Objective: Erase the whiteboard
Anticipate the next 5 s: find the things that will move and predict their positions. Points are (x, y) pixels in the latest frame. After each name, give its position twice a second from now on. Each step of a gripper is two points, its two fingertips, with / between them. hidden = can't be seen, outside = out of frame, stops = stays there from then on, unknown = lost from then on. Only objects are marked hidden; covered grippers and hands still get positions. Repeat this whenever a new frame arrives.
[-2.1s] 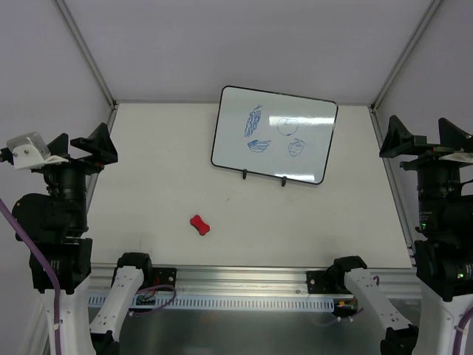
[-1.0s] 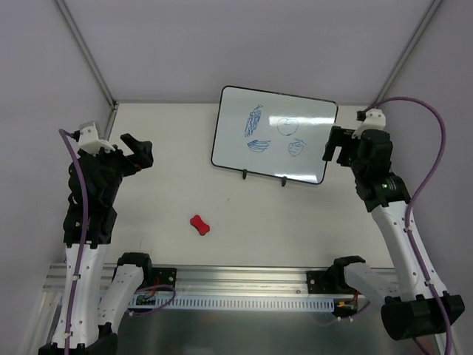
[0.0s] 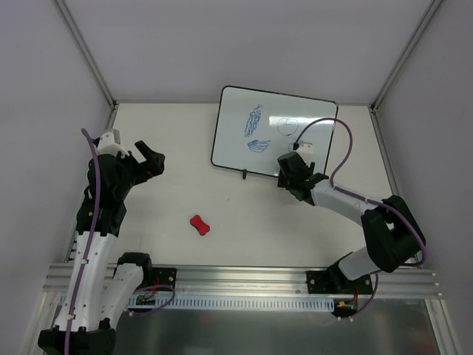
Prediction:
black-framed whiteboard: (274, 135) (274, 135) (274, 134) (270, 136) (253, 148) (245, 155) stops
robot's left gripper: (139, 163)/(163, 154) (141, 165)/(165, 156) (142, 166)/(166, 157) (142, 166)/(166, 158) (144, 166)/(168, 158) (147, 171)/(170, 163) (150, 183)/(173, 173) (164, 202)/(186, 191) (173, 216)/(194, 202) (174, 219)/(195, 206) (180, 228)/(202, 216)
robot's right gripper: (285, 179)/(299, 181) (281, 181)/(291, 183) (282, 181)/(285, 181) (276, 184)/(279, 184) (264, 198)/(266, 198) (252, 209)/(267, 206) (283, 175)/(305, 172) (301, 157)/(316, 157) (300, 159)/(306, 159) (302, 162)/(303, 162) (302, 163)/(303, 163)

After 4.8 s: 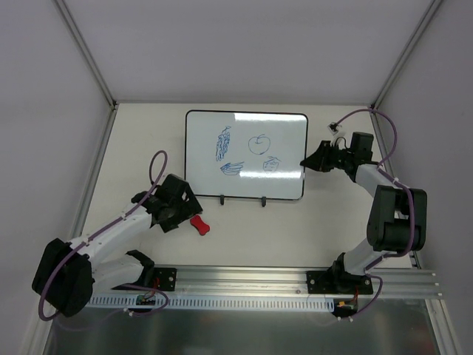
red bone-shaped eraser: (200, 225) (200, 225) (200, 225) (200, 225) (199, 223) (203, 191) (208, 154) (214, 133) (230, 141) (226, 136) (229, 133)
robot's left gripper: (178, 225)/(200, 211) (181, 228)/(203, 215) (185, 229)/(205, 218) (192, 227)/(204, 220) (196, 224)/(201, 222) (198, 185)/(204, 184) (205, 153)/(211, 154) (212, 124)/(218, 126) (231, 133)/(235, 135) (229, 134)/(234, 136) (216, 116)/(221, 118)

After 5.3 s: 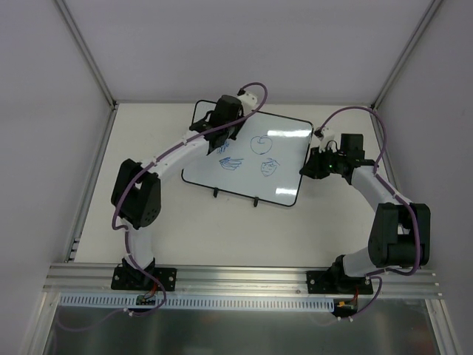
red bone-shaped eraser: (233, 132) (238, 137) (218, 126) (239, 138) (234, 131) (227, 126) (230, 132) (222, 136) (223, 144) (224, 148) (218, 149)
robot's left gripper: (232, 124)/(236, 127) (238, 130)/(243, 133) (212, 118)/(217, 120) (235, 129)/(239, 133) (227, 120)/(232, 123) (218, 119)/(223, 121) (238, 128)/(242, 132) (216, 130)/(221, 132) (224, 142)/(229, 145) (225, 144)/(230, 146) (210, 142)/(216, 143)

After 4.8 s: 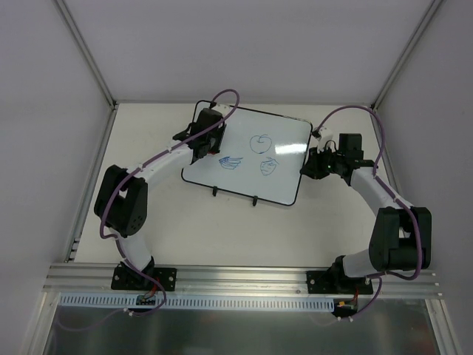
red bone-shaped eraser: (214, 146) (225, 153) (240, 162) (219, 163) (215, 161) (246, 177) (230, 169) (206, 158) (243, 163) (257, 158) (250, 141)
robot's left gripper: (211, 141)/(216, 143) (218, 145)/(223, 147) (241, 158)/(246, 160) (216, 158)/(221, 159) (211, 157)/(216, 158) (242, 172)/(247, 174) (217, 158)/(222, 159) (202, 153)/(208, 153) (242, 158)/(247, 159) (256, 154)/(261, 156) (245, 133)/(250, 135)

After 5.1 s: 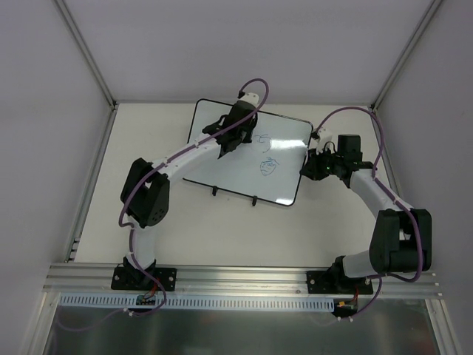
red bone-shaped eraser: (246, 135) (252, 138) (263, 144) (252, 142) (256, 149) (272, 156) (260, 143) (255, 139) (258, 142) (255, 140) (251, 132)
robot's left gripper: (242, 130)/(247, 131) (258, 132)/(263, 135) (270, 144)/(274, 147) (243, 133)/(248, 135) (253, 144)/(258, 146) (273, 154)/(277, 156) (249, 130)/(254, 133) (253, 132)/(258, 135) (270, 147)/(274, 151) (248, 130)/(252, 133) (246, 124)/(251, 127)

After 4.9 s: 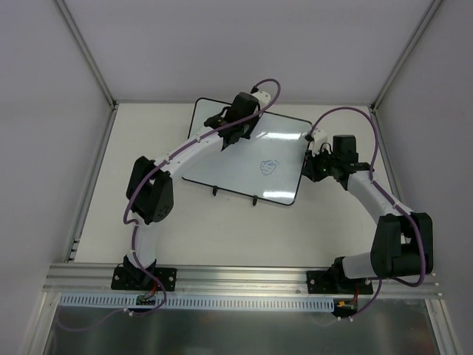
red bone-shaped eraser: (247, 131) (265, 138) (272, 148) (248, 130) (261, 139) (269, 146) (252, 150) (257, 163) (267, 173) (257, 163) (262, 169)
robot's left gripper: (244, 124)/(249, 127) (265, 131)/(268, 135) (272, 141)/(276, 146) (245, 125)/(250, 128) (253, 129)/(258, 132) (272, 144)/(276, 148) (250, 144)/(255, 147) (254, 157)/(259, 159) (273, 174)/(277, 177) (249, 151)/(254, 154) (259, 161)/(264, 164)

